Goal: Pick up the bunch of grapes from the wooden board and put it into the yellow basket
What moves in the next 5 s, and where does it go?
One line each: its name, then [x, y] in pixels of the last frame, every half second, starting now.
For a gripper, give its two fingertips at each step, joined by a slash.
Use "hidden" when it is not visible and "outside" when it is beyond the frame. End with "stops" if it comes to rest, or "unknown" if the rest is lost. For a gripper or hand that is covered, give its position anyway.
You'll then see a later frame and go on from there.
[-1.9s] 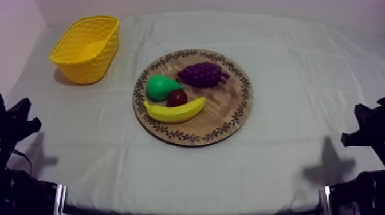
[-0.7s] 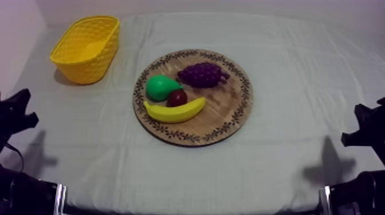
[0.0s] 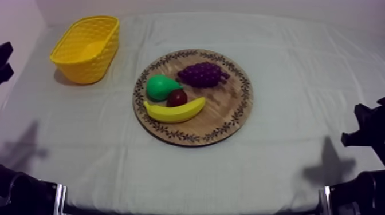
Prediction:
robot's left gripper: [11, 48]/[11, 48] [23, 26]/[23, 26] [59, 3]/[59, 3] outside outside outside outside outside outside/[164, 21] outside/[167, 32] [169, 21]/[184, 57]

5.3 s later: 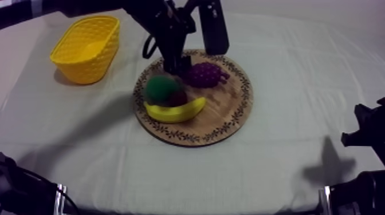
purple bunch of grapes: [203, 75] [203, 75] [203, 75] [203, 75] [203, 75] [203, 75] [203, 75] [201, 71] [197, 64] [176, 58] [136, 43]
robot's left gripper: [178, 37]/[192, 72] [185, 52]/[197, 83] [190, 56]/[202, 86] [193, 61]/[204, 89] [195, 63]/[205, 89] [197, 66]/[207, 90] [198, 68]/[206, 88] [197, 67]/[205, 87] [194, 58]/[203, 81] [176, 53]/[185, 82] [130, 40]/[150, 62]

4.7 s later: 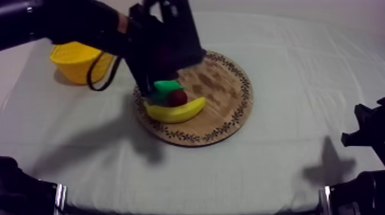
purple bunch of grapes: [164, 57] [117, 34] [101, 24] [85, 14] [74, 11] [83, 34] [87, 49] [93, 52] stops
robot's left gripper: [162, 50]/[175, 79] [109, 38]/[133, 52] [69, 27]/[94, 26] [62, 4]/outside [66, 16]/[89, 9] [77, 42]/[99, 36] [79, 54]/[101, 49] [75, 44]/[102, 39] [73, 41]/[91, 37] [44, 62]/[53, 60] [34, 91]/[34, 91]

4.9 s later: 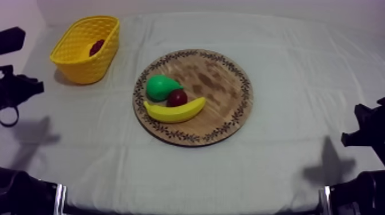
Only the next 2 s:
robot's left gripper: [36, 86]/[37, 86] [30, 101]/[30, 101] [29, 110]/[29, 110] stops

